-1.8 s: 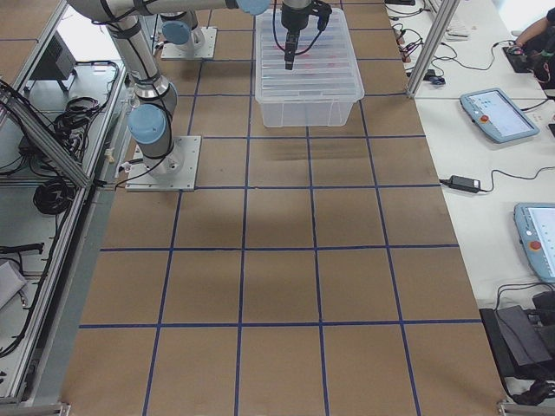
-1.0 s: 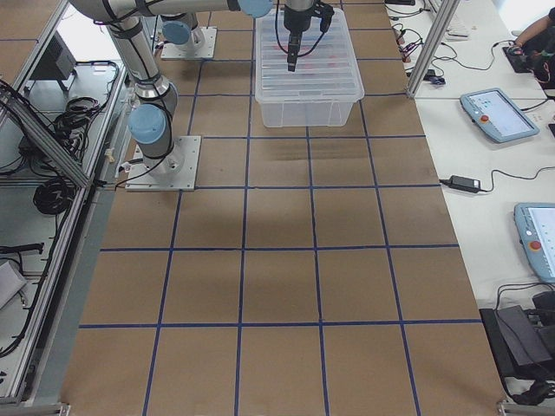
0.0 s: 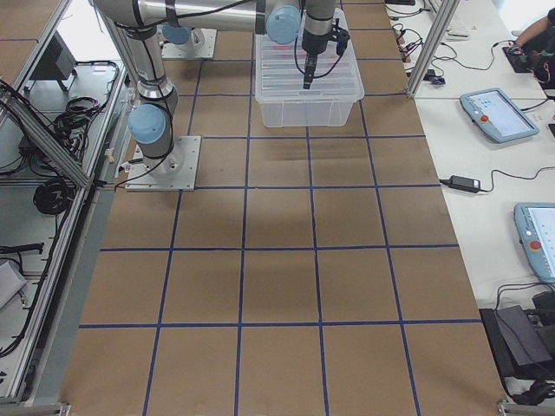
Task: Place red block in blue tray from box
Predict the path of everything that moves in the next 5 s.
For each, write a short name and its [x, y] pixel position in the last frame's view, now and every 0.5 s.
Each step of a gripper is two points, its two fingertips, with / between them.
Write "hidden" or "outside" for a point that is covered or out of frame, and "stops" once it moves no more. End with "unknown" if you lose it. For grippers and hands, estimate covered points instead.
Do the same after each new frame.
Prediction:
clear plastic box lid: [306, 51] [306, 51] [306, 51] [306, 51] [306, 51] [307, 53] [307, 57] [308, 65] [308, 72] [309, 78] [308, 82]
robot's right gripper: [312, 72]/[309, 89] [318, 85]/[316, 102] [318, 92]/[316, 108] [319, 96]/[316, 113] [318, 97]/[315, 114] [316, 100]/[313, 117] [318, 105]/[316, 122] [321, 116]/[318, 134] [321, 125]/[320, 144] [321, 133]/[321, 153] [320, 137]/[322, 157]

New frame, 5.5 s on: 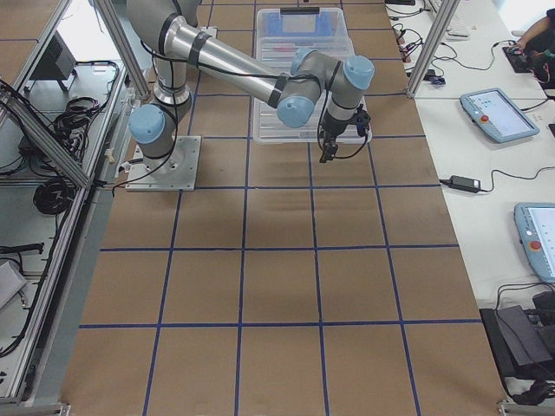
robot's left gripper: outside/[305, 2] [310, 9]/[313, 21] [309, 24]/[311, 35] [308, 32]/[311, 43] [302, 40]/[306, 52] [300, 45]/[303, 56] [305, 51]/[307, 58] [307, 51]/[308, 55] [307, 44]/[308, 48] [305, 30]/[306, 34] [305, 2]/[306, 6]
robot's right gripper: [321, 140]/[322, 161] [321, 138]/[323, 159] [314, 112]/[314, 133] [305, 101]/[305, 121] [304, 103]/[304, 123] [304, 103]/[304, 124] [304, 103]/[304, 124] [304, 104]/[304, 124] [302, 106]/[302, 127] stops

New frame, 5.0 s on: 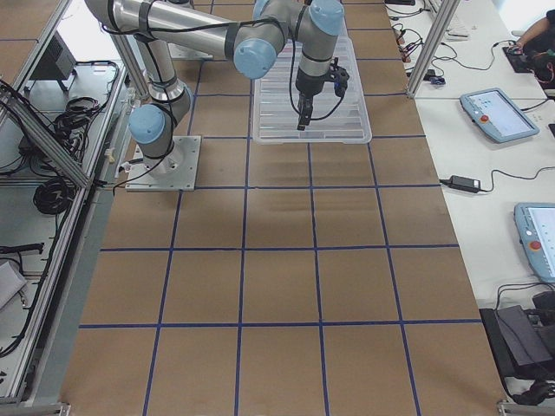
clear plastic box lid: [308, 86] [308, 86] [308, 86] [308, 86] [308, 86] [308, 86] [308, 85] [308, 83] [307, 75] [307, 66] [306, 57]
robot's left gripper: [305, 4]/[306, 8] outside [300, 8]/[301, 11] [300, 21]/[300, 24] [300, 7]/[301, 15] outside outside outside stops
robot's right gripper: [301, 109]/[301, 129] [308, 115]/[307, 136] [318, 129]/[319, 150] [318, 138]/[319, 159] [319, 146]/[321, 168] [318, 149]/[320, 170] [316, 147]/[317, 168] [315, 144]/[317, 165] [315, 137]/[317, 158] [316, 123]/[316, 142] [315, 108]/[314, 125]

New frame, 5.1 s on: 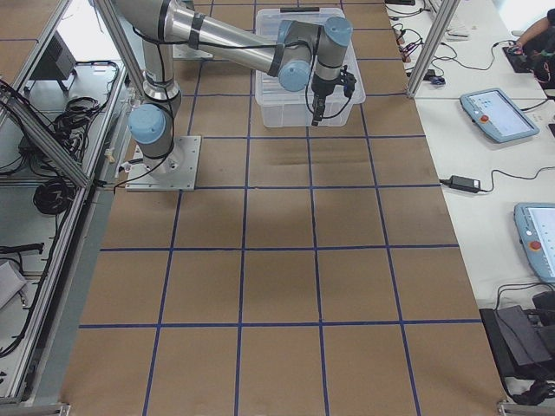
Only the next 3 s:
robot's right gripper: [315, 107]/[314, 124] [314, 102]/[313, 119] [316, 97]/[316, 114] [306, 64]/[305, 82] [292, 52]/[290, 70] stops

